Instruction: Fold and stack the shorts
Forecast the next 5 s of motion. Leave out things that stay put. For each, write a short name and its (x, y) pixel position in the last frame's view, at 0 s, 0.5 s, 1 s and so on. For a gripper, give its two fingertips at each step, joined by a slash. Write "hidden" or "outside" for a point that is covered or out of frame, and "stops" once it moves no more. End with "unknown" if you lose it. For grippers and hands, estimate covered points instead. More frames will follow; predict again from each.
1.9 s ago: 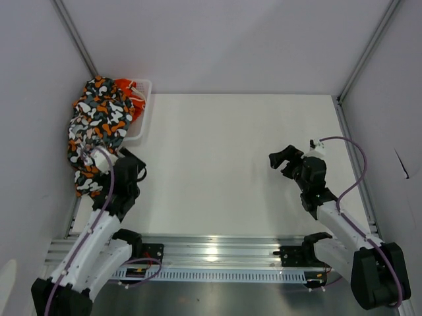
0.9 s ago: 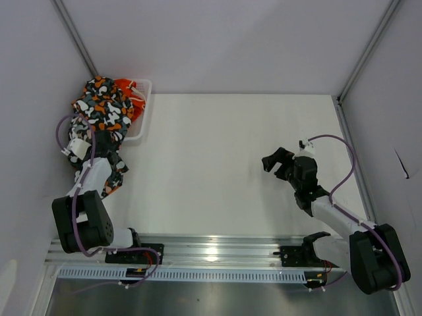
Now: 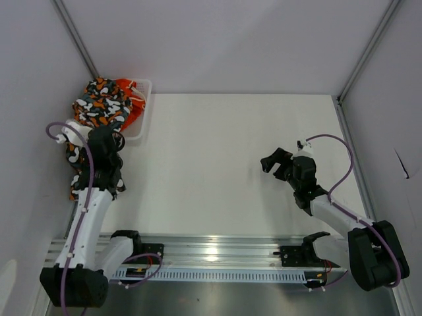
camouflage shorts: (99, 136) (122, 158) (167, 164) (195, 169) (205, 180) (199, 180) stops
robot's left gripper: (106, 134)/(106, 134) (123, 119)/(123, 119) (160, 110)/(160, 110) (223, 115)/(223, 115) (235, 108)/(258, 106) (178, 133)/(200, 129) (151, 154)/(173, 146) (144, 150)/(166, 141) (142, 150)/(163, 141) (140, 152)/(162, 142) (139, 152)/(160, 142)
robot's right gripper: (262, 160)/(279, 166) (261, 160)/(277, 166) (257, 161)/(274, 165) (260, 157)/(277, 160) (262, 158)/(279, 161) (256, 164)/(273, 164) (240, 151)/(260, 145) (215, 183)/(227, 174) (207, 184)/(222, 181) (215, 175)/(222, 182) (215, 169)/(218, 177)

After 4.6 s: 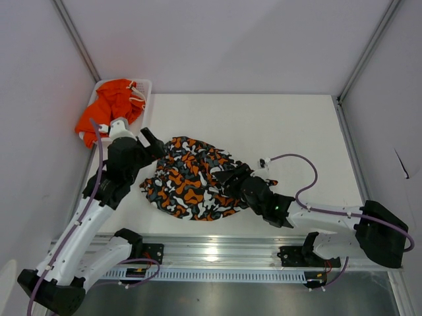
camouflage shorts: (199, 180) (199, 180) (198, 180) (217, 185) (220, 187) (220, 187) (220, 186) (213, 168) (209, 150) (213, 146) (212, 143)
robot's left gripper: (140, 152)/(161, 142) (138, 153)/(159, 143) (139, 153)/(160, 143) (145, 157)/(165, 147) (163, 146)/(182, 139) (178, 149)/(191, 143) (190, 144)/(192, 143) (181, 122)/(181, 122) (156, 100)/(156, 100) (149, 99)/(149, 99) (142, 99)/(142, 99)
robot's right gripper: (215, 173)/(221, 180) (217, 168)/(219, 176) (228, 161)/(228, 161) (276, 154)/(276, 154) (281, 172)/(281, 172) (279, 173)/(279, 173) (278, 173)/(278, 173) (278, 165)/(278, 165) (279, 136)/(279, 136) (303, 120)/(303, 120) (315, 109)/(315, 109)

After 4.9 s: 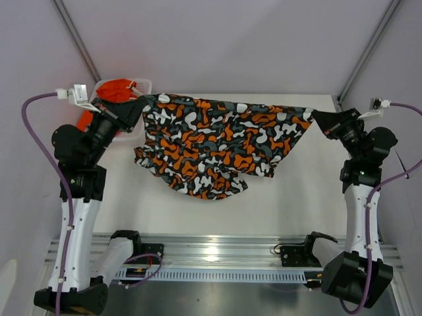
camouflage shorts: (214, 142) (209, 146) (211, 163) (215, 141) (215, 128) (217, 168) (210, 190) (217, 184) (226, 168) (231, 159) (231, 159)
robot's left gripper: (144, 98)/(144, 98) (124, 108)/(124, 108) (72, 135)/(72, 135) (132, 86)/(132, 86) (82, 111)/(82, 111) (84, 100)/(84, 100) (166, 119)/(166, 119) (191, 114)/(191, 114) (194, 79)/(211, 75) (161, 101)/(180, 93) (157, 138)/(173, 130)
robot's right gripper: (314, 111)/(314, 111) (330, 99)/(330, 99) (371, 131)/(371, 131) (321, 86)/(321, 86) (349, 99)/(349, 99) (386, 113)/(386, 113) (300, 131)/(300, 131) (306, 139)/(306, 139) (310, 107)/(321, 123) (262, 133)/(276, 138) (205, 206)/(216, 199)

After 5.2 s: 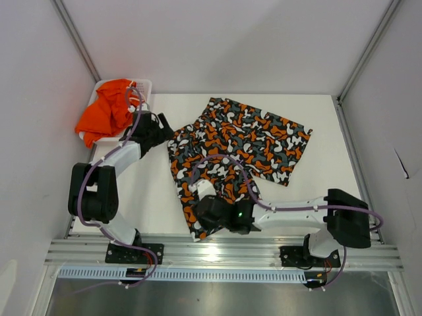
camouflage shorts: (231, 159) (231, 159) (231, 159) (232, 159) (232, 160) (234, 160) (237, 162) (231, 160) (223, 158) (214, 155) (215, 151)
robot's left gripper: (158, 140)/(173, 133) (158, 141)/(172, 134) (160, 142)/(173, 136) (164, 142)/(175, 137) (168, 144)/(179, 138) (174, 144)/(176, 143) (175, 147)/(175, 147) (155, 144)/(155, 144) (139, 143)/(139, 143) (139, 130)/(139, 130) (140, 123)/(140, 123)
robot's right gripper: (200, 221)/(211, 212) (188, 235)/(197, 226) (200, 232)/(200, 232) (205, 233)/(205, 233) (202, 235)/(202, 235) (204, 233)/(204, 233) (210, 241)/(210, 241) (207, 249)/(207, 249) (223, 196)/(223, 196) (255, 149)/(255, 149) (261, 124)/(261, 124)

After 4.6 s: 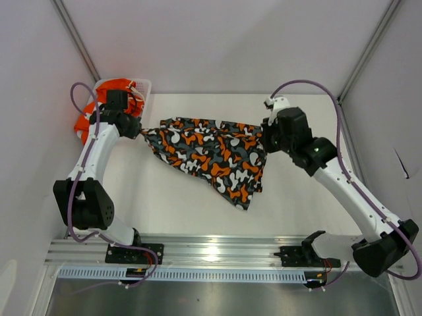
camouflage shorts: (214, 154) (216, 150) (217, 146) (218, 144) (219, 148) (219, 148) (220, 149) (226, 152) stops
robot's left gripper: (139, 131)/(139, 131) (142, 120)/(142, 120) (153, 112)/(153, 112) (157, 116)/(161, 96) (154, 103)/(167, 86) (165, 125)/(181, 114) (175, 127)/(190, 119) (170, 139)/(187, 131) (162, 145)/(179, 136) (151, 153)/(168, 143) (153, 156)/(170, 145)
robot's right gripper: (260, 140)/(260, 140) (263, 125)/(263, 125) (268, 120)/(268, 120) (265, 115)/(273, 116) (264, 123)/(276, 126) (224, 144)/(224, 144) (219, 163)/(219, 163) (258, 167)/(258, 167) (208, 140)/(208, 140) (187, 154)/(187, 155) (185, 147)/(185, 147)

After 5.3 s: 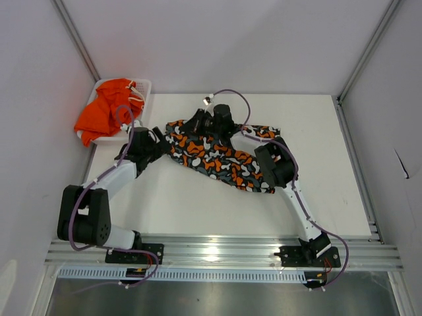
camouflage shorts: (228, 152) (228, 153) (228, 155) (237, 165) (240, 165) stops
robot's left gripper: (153, 156)/(169, 145) (155, 155)/(171, 144) (156, 157)/(171, 147) (159, 168)/(173, 159) (162, 180)/(176, 169) (167, 178)/(181, 169) (169, 176)/(183, 166) (170, 171)/(184, 161) (169, 170)/(183, 161) (171, 173)/(185, 163) (173, 167)/(186, 158)
robot's right gripper: (180, 130)/(180, 130) (187, 140)/(187, 140) (188, 146)/(189, 146) (198, 165)/(198, 165) (200, 171)/(203, 170) (191, 178)/(191, 178) (192, 191)/(192, 191) (191, 186)/(191, 186) (188, 179)/(188, 179) stops

